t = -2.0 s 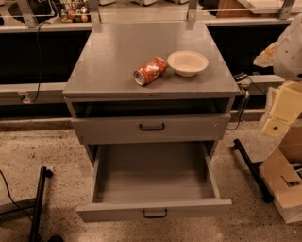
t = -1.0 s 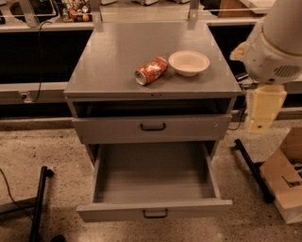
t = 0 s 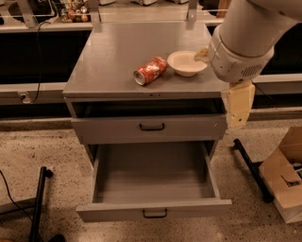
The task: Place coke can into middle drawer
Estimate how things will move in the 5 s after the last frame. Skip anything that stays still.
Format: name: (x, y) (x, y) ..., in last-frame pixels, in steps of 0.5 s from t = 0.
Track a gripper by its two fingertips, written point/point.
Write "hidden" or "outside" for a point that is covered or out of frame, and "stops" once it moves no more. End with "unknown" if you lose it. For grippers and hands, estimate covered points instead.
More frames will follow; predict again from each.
robot gripper: (195, 59)/(236, 128) (164, 65)/(212, 117) (147, 70)/(198, 111) (138, 71)/(191, 106) (132, 65)/(185, 98) (131, 56)/(183, 83) (128, 48)/(179, 72) (132, 51)/(176, 78) (135, 57)/(170, 81) (139, 65)/(162, 85) (140, 64)/(157, 82)

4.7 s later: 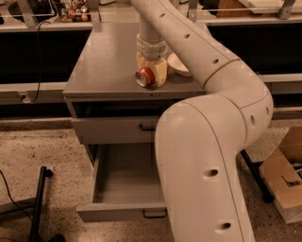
red coke can: (152, 73) (151, 67) (150, 60) (157, 76) (170, 107) (181, 128) (182, 134) (191, 153) (193, 164) (190, 170) (188, 172)
robot gripper: (140, 68)/(159, 86) (140, 63)/(156, 80) (141, 58)/(152, 74) (148, 72)/(158, 91) (160, 102)/(170, 121) (171, 122)/(181, 141) (173, 128)/(182, 147) (182, 147)/(189, 164) (184, 158)/(191, 176) (182, 164)/(189, 181) (181, 165)/(186, 182)

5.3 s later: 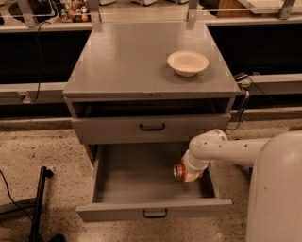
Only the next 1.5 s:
red coke can: (188, 172) (188, 172) (185, 175) (183, 179)
robot gripper: (182, 165)/(186, 181) (181, 165)/(185, 181) (182, 163)/(188, 186) (183, 160)/(190, 190)

